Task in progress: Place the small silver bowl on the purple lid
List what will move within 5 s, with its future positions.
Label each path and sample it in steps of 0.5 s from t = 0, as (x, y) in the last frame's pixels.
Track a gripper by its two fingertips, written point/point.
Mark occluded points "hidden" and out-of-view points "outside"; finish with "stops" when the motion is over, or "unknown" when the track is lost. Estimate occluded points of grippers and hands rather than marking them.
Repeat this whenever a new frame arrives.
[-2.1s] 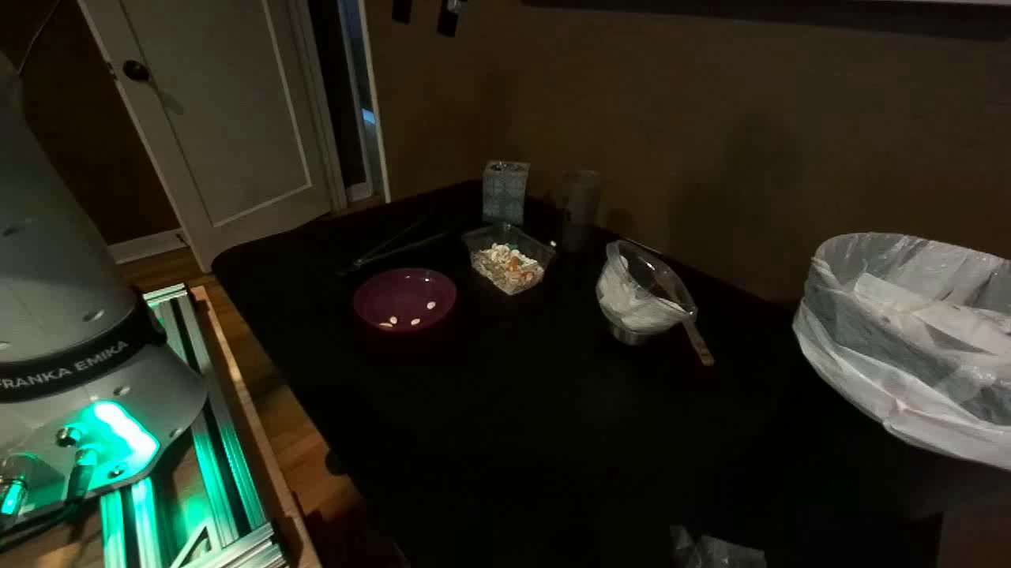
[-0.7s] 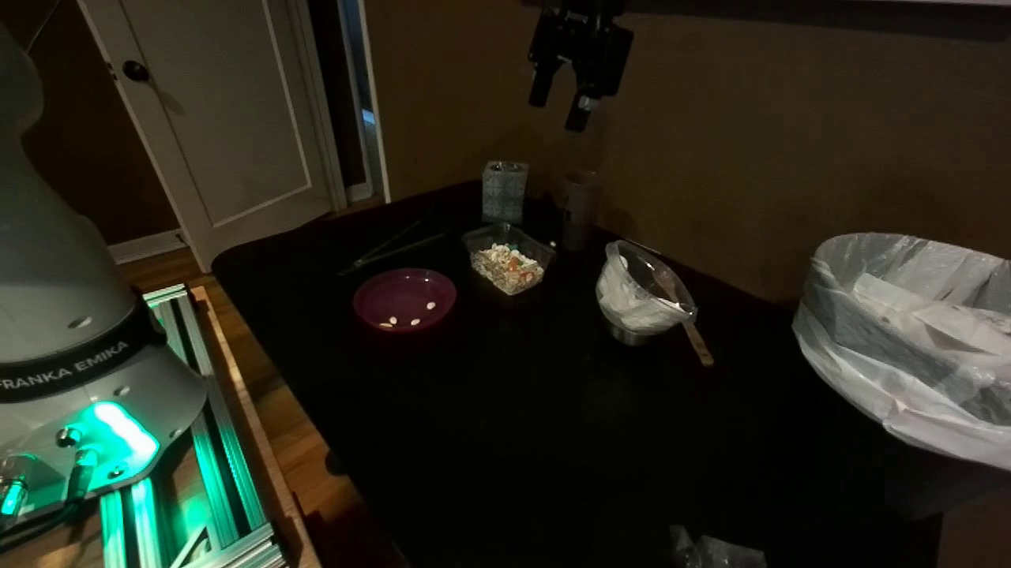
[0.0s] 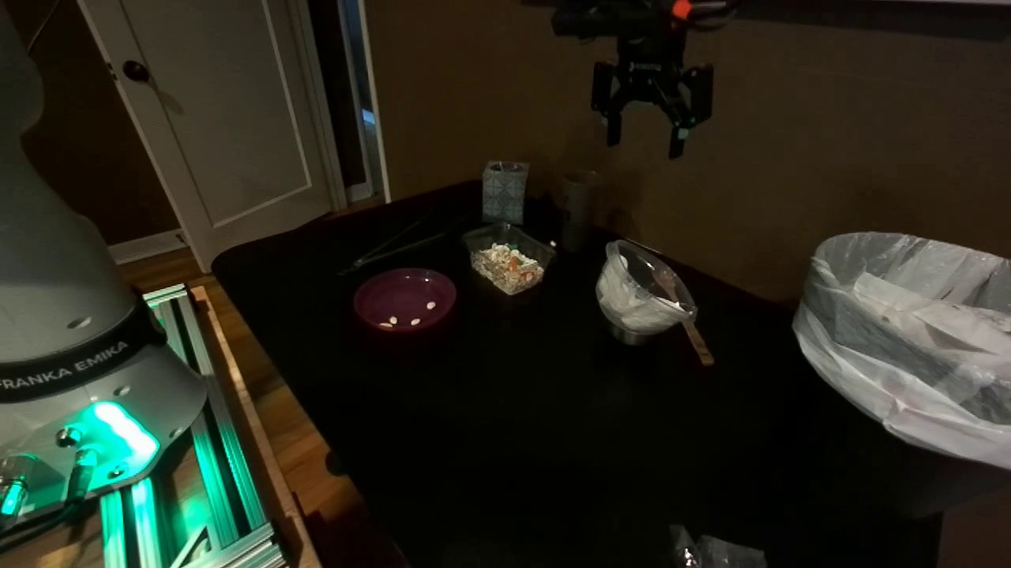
clear plastic container with napkin and spoon: (645, 289) (645, 289) (645, 289) (645, 289) (648, 286) (651, 263) (654, 239) (666, 284) (666, 356) (609, 402) (595, 412)
gripper: (674, 154)/(616, 144) (652, 231)/(601, 210) (636, 262)/(589, 237) (621, 267)/(593, 250) (617, 256)/(610, 252) (622, 229)/(619, 227) (620, 196)/(617, 195) (640, 242)/(637, 241) (652, 315)/(650, 313) (603, 353)/(602, 351) (594, 356)/(587, 336)

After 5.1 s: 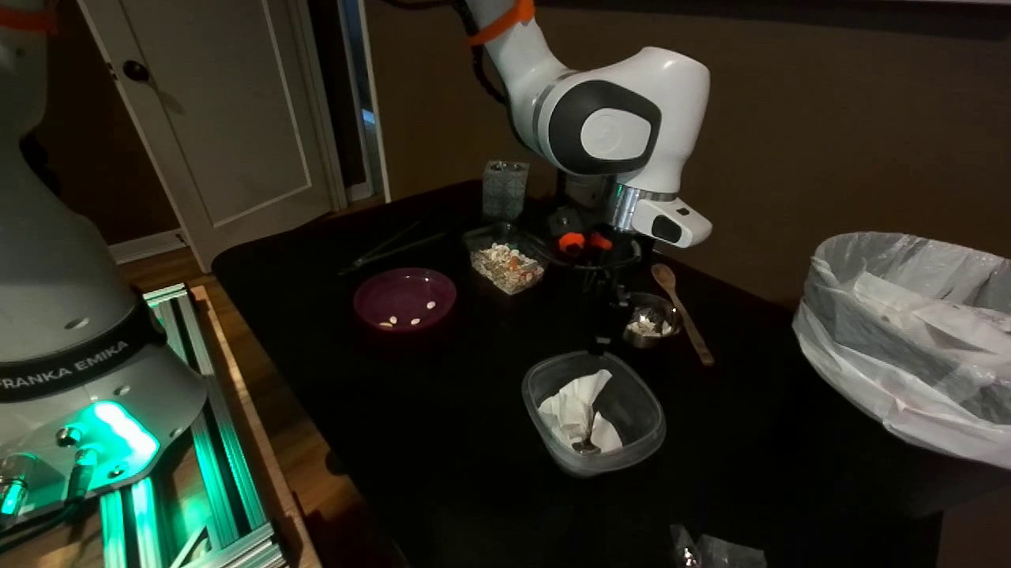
small silver bowl: (646, 320) (646, 320) (646, 320) (646, 320) (646, 320) (646, 320) (646, 321) (646, 322) (627, 316) (579, 299) (531, 281)
gripper: (596, 352)/(588, 330) (618, 270)/(598, 234) (632, 233)/(615, 190) (632, 231)/(616, 188) (660, 268)/(644, 223) (661, 282)/(646, 237) (656, 345)/(647, 299) (654, 358)/(650, 339) (657, 356)/(656, 355) (630, 342)/(629, 341) (559, 308)/(558, 307)

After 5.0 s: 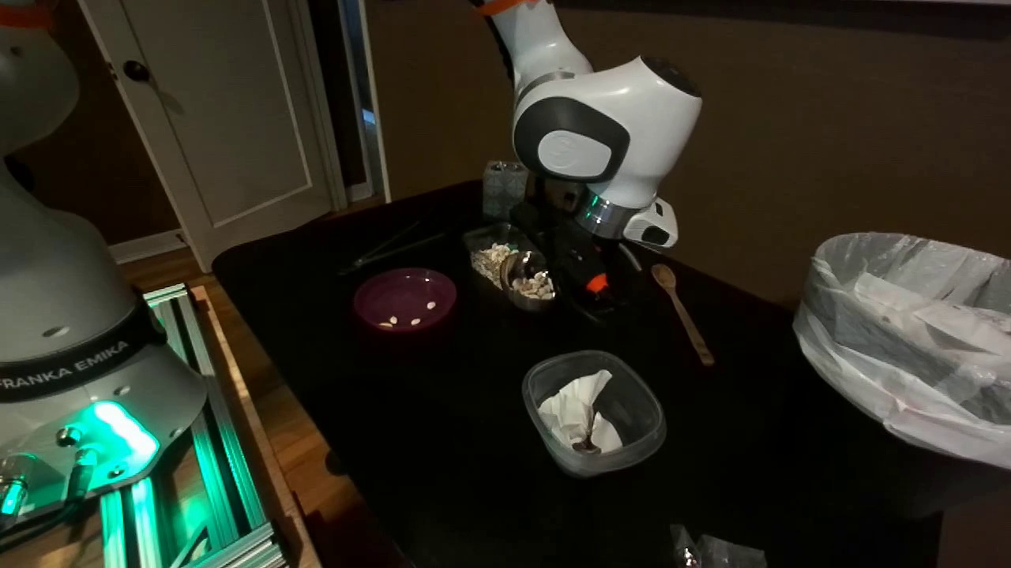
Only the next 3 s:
small silver bowl: (531, 281) (477, 268) (441, 262) (429, 267) (418, 272) (401, 279) (401, 283)
gripper: (559, 308)/(558, 307) (529, 293)/(528, 293) (454, 280)/(452, 279) (452, 285)/(451, 284) (460, 272)/(459, 272) (434, 275)/(433, 274) (448, 272)/(421, 269)

